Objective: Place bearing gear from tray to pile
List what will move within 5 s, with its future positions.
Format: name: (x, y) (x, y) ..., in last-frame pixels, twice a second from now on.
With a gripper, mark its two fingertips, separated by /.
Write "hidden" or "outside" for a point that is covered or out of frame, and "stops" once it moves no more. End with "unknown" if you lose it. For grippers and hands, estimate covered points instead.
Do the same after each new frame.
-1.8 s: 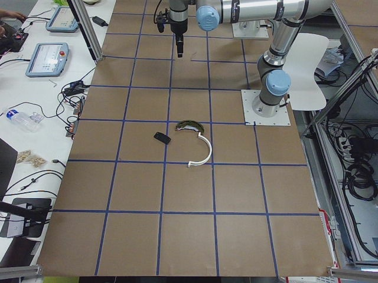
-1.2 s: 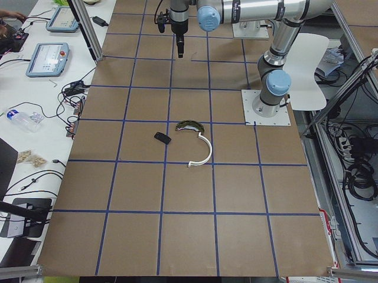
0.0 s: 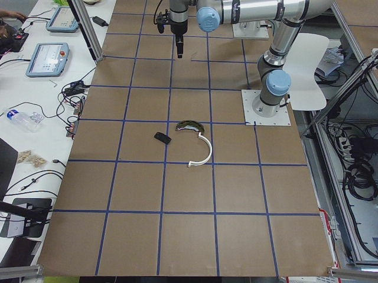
robot's left gripper: (180, 59)/(179, 47) (179, 58)/(178, 46) (179, 58)/(178, 46) (179, 58)/(178, 46) (179, 59)/(178, 47) (177, 60)/(176, 48) (180, 61)/(179, 49) (182, 61)/(181, 49) (183, 63)/(182, 51) (182, 65)/(180, 54) (172, 63)/(172, 51)
robot's right gripper: outside outside outside outside outside (179, 6)/(179, 4) (173, 29)/(173, 28) (166, 49)/(166, 47) (165, 54)/(166, 52) (162, 51)/(166, 45) (163, 33)/(165, 27)

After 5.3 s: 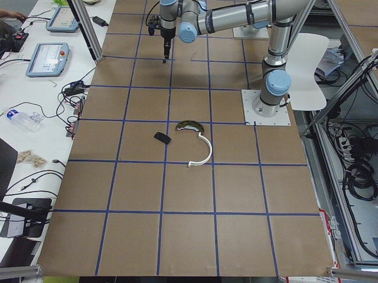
small black bearing gear: (164, 61) (164, 61) (164, 61) (164, 61) (164, 61) (164, 61) (164, 61) (163, 60) (155, 58) (149, 73) (157, 96)
robot's left gripper: (167, 59)/(168, 48) (164, 57)/(167, 46) (162, 61)/(166, 52) (161, 63)/(166, 53) (163, 64)/(167, 56) (165, 64)/(168, 58) (165, 64)/(167, 59) (165, 62)/(166, 60) (157, 57)/(158, 55) (146, 73)/(146, 70) (148, 103)/(148, 100)
robot's right gripper: (163, 23)/(165, 17) (167, 6)/(168, 0) outside outside outside outside outside outside outside outside outside

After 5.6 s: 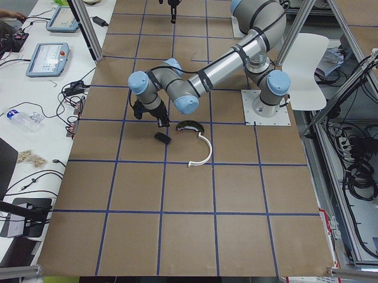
small black bearing gear: (167, 126) (178, 134) (181, 136) (183, 137) stops
small black bearing gear: (173, 22) (165, 46) (165, 55) (166, 63) stops
robot's left gripper: (171, 128)/(171, 124) (180, 135)/(179, 132) (184, 138)/(183, 134) (185, 139)/(185, 132) (178, 137)/(177, 123) (160, 108)/(160, 96) (157, 79)/(158, 68) (161, 66)/(164, 55) (162, 69)/(166, 59) (165, 70)/(168, 60) (167, 70)/(169, 63)
robot's right gripper: (174, 28)/(174, 26) (165, 50)/(167, 48) (165, 58)/(167, 56) (159, 48)/(164, 42) (164, 18)/(166, 11) outside outside outside outside stops

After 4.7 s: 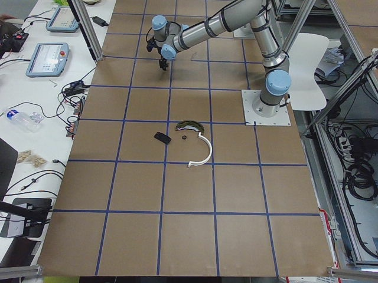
small black bearing gear: (167, 65) (166, 65) (165, 64) (165, 64) (159, 74) (164, 96) (171, 119) (177, 138) (182, 140) stops
robot's left gripper: (165, 70)/(169, 61) (167, 70)/(169, 64) (168, 68)/(169, 65) (166, 66)/(167, 64) (158, 80)/(159, 77) (155, 109)/(156, 106) (165, 131)/(166, 127) (178, 139)/(178, 135) (184, 141)/(184, 137) stops

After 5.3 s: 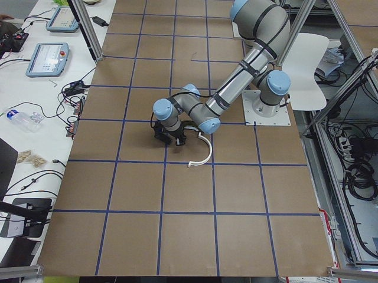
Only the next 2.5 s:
robot's left gripper: (184, 143)/(184, 138) (182, 145)/(182, 134) (174, 135)/(174, 120) (162, 90)/(163, 77) (166, 58)/(168, 46) (170, 50)/(173, 38)

